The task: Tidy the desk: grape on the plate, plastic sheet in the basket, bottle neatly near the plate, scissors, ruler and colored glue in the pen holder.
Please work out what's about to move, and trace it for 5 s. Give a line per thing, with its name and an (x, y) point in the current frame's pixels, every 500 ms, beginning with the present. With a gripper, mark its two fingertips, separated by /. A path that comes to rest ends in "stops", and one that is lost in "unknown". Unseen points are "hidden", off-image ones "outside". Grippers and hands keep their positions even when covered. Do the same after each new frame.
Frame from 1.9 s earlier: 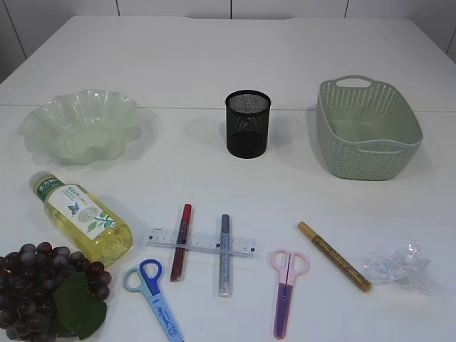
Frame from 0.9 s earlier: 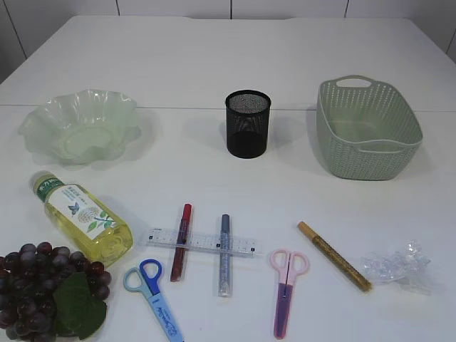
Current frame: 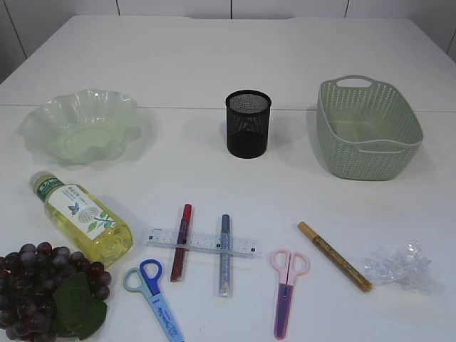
robot's left gripper: outside outside outside outside outside outside/(7, 262) outside/(28, 271) outside/(40, 276) outside/(42, 278) (9, 286)/(25, 282) (8, 286)/(15, 285)

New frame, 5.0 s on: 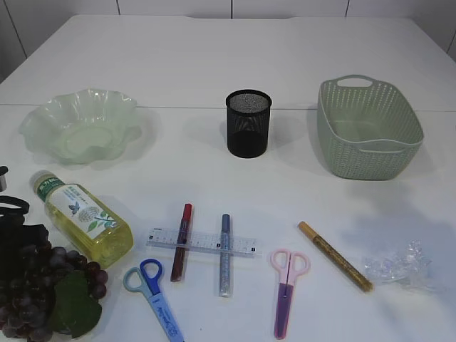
bunch of dark grapes: (47, 289) (32, 284) (17, 279) (4, 273) (3, 153) (33, 75) (76, 106) (76, 125) stops
robot's left gripper: (9, 285)/(15, 284) outside outside outside outside outside (58, 80)/(63, 80) (42, 89)/(79, 86) (1, 85)/(41, 85) (1, 72)/(40, 71) outside/(13, 128)
robot's right gripper: outside outside outside outside outside outside outside (454, 134)/outside (451, 134)/outside outside outside

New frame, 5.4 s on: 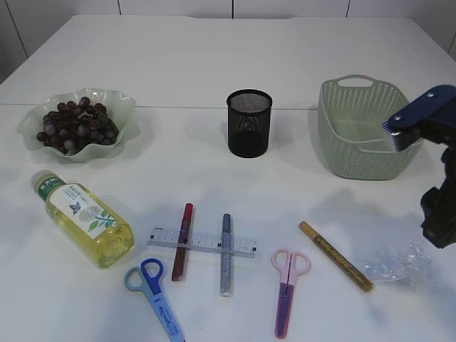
crumpled clear plastic sheet: (400, 268) (400, 268) (400, 268) hidden (393, 262) (390, 256) (394, 214) (392, 103) (384, 112) (366, 128) (363, 130)
robot's right gripper: (436, 236)/outside (405, 267)/(428, 233) (406, 284)/(427, 248) (398, 290)/(419, 257) (397, 283)/(411, 261) (400, 277)/(407, 266) (399, 235)/(406, 226) (396, 109)/(407, 104) (377, 96)/(397, 91) (364, 108)/(403, 102) (353, 95)/(394, 89)

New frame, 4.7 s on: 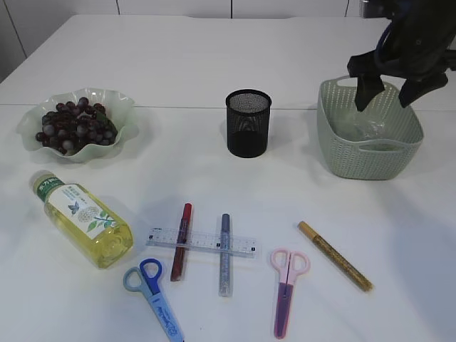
bottle of yellow tea: (85, 220) (85, 220) (85, 220) (85, 220) (85, 220) (85, 220) (85, 220) (82, 218) (79, 216) (70, 214) (54, 212)
robot's left gripper: outside outside outside/(30, 117) (64, 198)/(99, 177) (54, 201)/(92, 167) (65, 227)/(103, 196) (70, 239)/(107, 209) (73, 241)/(108, 212) (67, 238)/(102, 210) (74, 244)/(103, 221) (65, 248)/(94, 229)
robot's right gripper: (358, 106)/(396, 102) (353, 128)/(395, 119) (390, 178)/(435, 166) (392, 175)/(437, 163) stops

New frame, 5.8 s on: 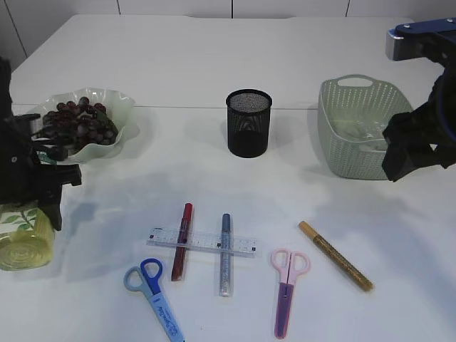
bottle of yellow tea: (27, 208) (13, 180) (18, 154) (53, 128) (73, 93) (81, 112) (94, 130) (105, 137) (114, 141) stops
robot's left gripper: (15, 234)/(54, 225) outside/(17, 220) outside/(24, 189) (41, 151)/(73, 158) (83, 115)/(111, 124) (80, 119)/(107, 122) (98, 145)/(124, 150) (108, 163)/(132, 166) (114, 157)/(137, 160) (111, 156)/(138, 161) (109, 157)/(139, 163)

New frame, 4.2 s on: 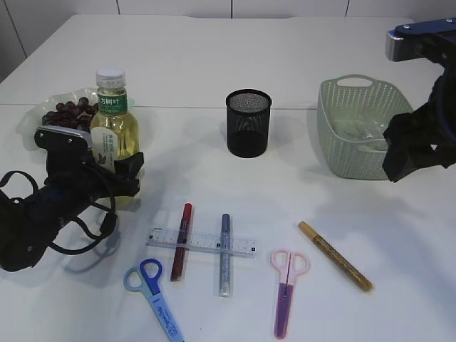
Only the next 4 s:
bottle of yellow tea: (115, 142) (114, 143) (111, 145) (107, 148) stops
robot's left gripper: (112, 156)/(138, 161) (111, 156)/(139, 161) (107, 161)/(141, 167) (99, 151)/(135, 157) (78, 83)/(120, 92) (35, 17)/(68, 22) outside/(13, 108) outside outside
robot's right gripper: (390, 173)/(435, 160) (390, 173)/(435, 160) (391, 173)/(435, 160) (391, 173)/(435, 160) (391, 174)/(436, 160) (396, 181)/(441, 167) (398, 184)/(443, 170) (393, 185)/(438, 173) (370, 190)/(422, 192)

